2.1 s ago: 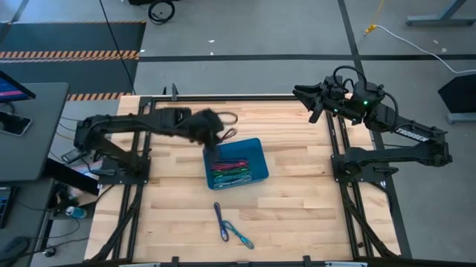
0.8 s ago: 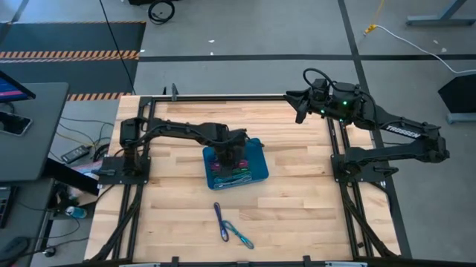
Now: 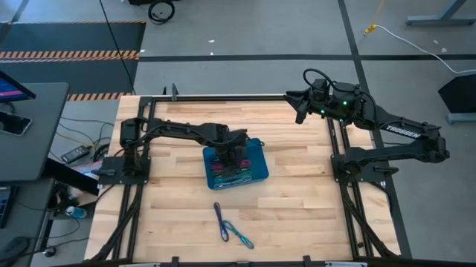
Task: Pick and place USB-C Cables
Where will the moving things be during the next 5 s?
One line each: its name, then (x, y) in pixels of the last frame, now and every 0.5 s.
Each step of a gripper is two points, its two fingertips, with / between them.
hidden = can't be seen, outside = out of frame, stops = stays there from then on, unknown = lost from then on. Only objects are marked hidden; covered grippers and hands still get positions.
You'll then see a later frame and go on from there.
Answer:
robot's left gripper: (232, 164)/(233, 169) (242, 164)/(244, 167) (224, 189)/(227, 192) (222, 201)/(227, 203) (216, 227)/(221, 226) (229, 221)/(234, 220) (230, 222)/(235, 221) (217, 230)/(222, 228) (216, 225)/(220, 224) (213, 218)/(220, 215) (214, 214)/(222, 212)
robot's right gripper: (284, 96)/(287, 93) (283, 97)/(286, 94) (283, 99)/(285, 95) (282, 100)/(285, 96) (281, 105)/(282, 101) (281, 105)/(283, 100) (283, 101)/(285, 96) stops

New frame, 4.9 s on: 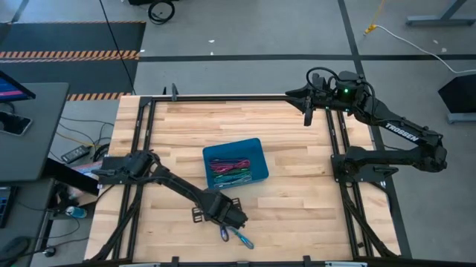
dark blue coiled cable: (221, 222) (221, 222) hidden hidden hidden hidden (227, 143) (228, 152) (229, 161) stops
robot's left gripper: (214, 213)/(223, 211) (215, 217)/(223, 215) (219, 216)/(222, 215) (225, 209)/(226, 209) (248, 185)/(249, 186) (235, 150)/(235, 150) (230, 142)/(230, 142) (231, 157)/(231, 157) (243, 163)/(243, 163) (243, 161)/(243, 162) (242, 159)/(243, 162)

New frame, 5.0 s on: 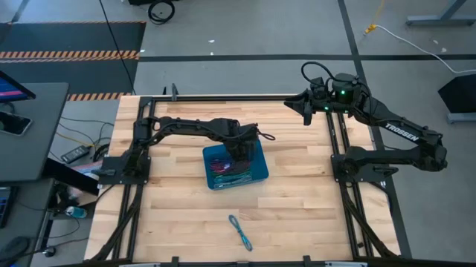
robot's left gripper: (242, 159)/(243, 162) (239, 159)/(241, 162) (232, 145)/(234, 148) (215, 131)/(217, 134) (194, 136)/(197, 139) (191, 142)/(193, 146) stops
robot's right gripper: (284, 103)/(285, 100) (284, 103)/(285, 100) (284, 114)/(283, 110) (287, 154)/(285, 150) (257, 196)/(256, 192) (250, 239)/(250, 236) (255, 246)/(258, 240) (253, 246)/(257, 239) (251, 241)/(255, 234) (243, 248)/(246, 242) (243, 243)/(247, 237)

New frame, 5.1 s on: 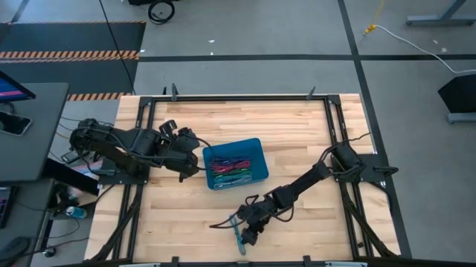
teal coiled cable: (237, 235) (237, 235) (237, 235) (237, 235) (237, 235) (237, 235) (237, 235) (238, 235) (242, 229) (246, 212) (240, 194)
robot's left gripper: (191, 143)/(193, 147) (189, 147)/(191, 151) (190, 163)/(192, 167) (200, 189)/(202, 193) (231, 208)/(231, 213) (232, 218)/(229, 225) (237, 215)/(231, 224) (239, 219)/(231, 226) (234, 219)/(234, 220) (244, 213)/(244, 213) (235, 159)/(236, 159)
robot's right gripper: (243, 242)/(246, 236) (234, 238)/(235, 234) (240, 208)/(238, 206) (260, 147)/(257, 144) (277, 116)/(272, 112) (283, 123)/(276, 118) (284, 124)/(276, 119) (284, 122)/(277, 117) (284, 118)/(277, 113) (283, 112)/(277, 108) (284, 113)/(278, 107)

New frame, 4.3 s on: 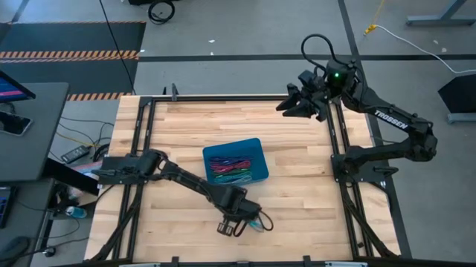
teal coiled cable: (248, 219) (243, 201) (237, 183) (234, 173) (235, 169) stops
robot's left gripper: (235, 215)/(235, 215) (252, 181)/(252, 181) (234, 153)/(234, 153) (226, 169)/(226, 169) (227, 169)/(228, 172) (226, 152)/(229, 160) (212, 110)/(218, 116) (186, 92)/(193, 98) stops
robot's right gripper: (283, 114)/(277, 110) (284, 113)/(278, 107) (284, 111)/(278, 106) (283, 111)/(278, 105) (283, 111)/(278, 105) (284, 112)/(278, 106) (278, 118)/(277, 113) (260, 130)/(261, 125) (267, 154)/(269, 148) (260, 157)/(263, 152) (254, 154)/(257, 149)

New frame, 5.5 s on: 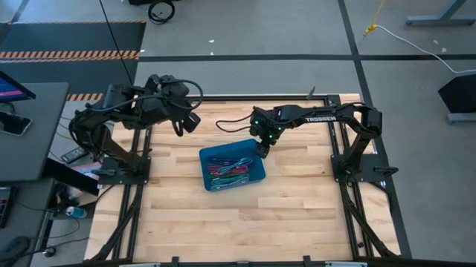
magenta coiled cable: (228, 168) (228, 168) (228, 168) (228, 168) (228, 168) (233, 180) (239, 194) (238, 181) (236, 167) (235, 154) (236, 164)
dark blue coiled cable: (227, 161) (227, 161) (227, 161) (227, 161) (227, 161) (232, 173) (238, 188) (237, 175) (235, 162) (234, 148) (235, 159)
teal coiled cable: (235, 165) (235, 165) (235, 165) (235, 165) (235, 165) (239, 176) (243, 189) (242, 177) (241, 164) (239, 152) (240, 162)
blue plastic bin: (232, 165) (232, 165) (232, 165) (232, 165) (232, 165) (240, 178) (249, 193) (247, 179) (244, 166) (242, 152) (243, 162)
robot's right gripper: (258, 154)/(261, 148) (254, 151)/(258, 145) (257, 150)/(261, 145) (256, 149)/(261, 145) (254, 153)/(259, 148) (260, 160)/(265, 155) (266, 169)/(266, 169) (266, 163)/(266, 163) (268, 148)/(268, 148) (270, 148)/(271, 148) (270, 165)/(270, 165)

